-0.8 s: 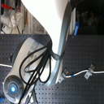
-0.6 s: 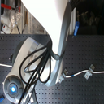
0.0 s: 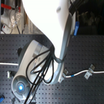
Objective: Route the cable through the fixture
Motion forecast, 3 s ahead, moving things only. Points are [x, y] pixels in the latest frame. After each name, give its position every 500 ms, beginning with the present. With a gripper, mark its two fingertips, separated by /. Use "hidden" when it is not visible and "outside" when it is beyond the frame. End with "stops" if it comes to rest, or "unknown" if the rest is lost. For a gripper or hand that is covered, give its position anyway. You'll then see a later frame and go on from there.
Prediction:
white cable: [51, 84] [50, 86] [49, 86] [49, 86] [49, 85] [49, 84] [49, 81]
robot gripper: [34, 70]/[35, 71] [33, 67]/[35, 69] [33, 66]/[34, 67] [32, 64]/[33, 66] [32, 63]/[32, 65] [30, 63]/[31, 64] [29, 58]/[29, 60]

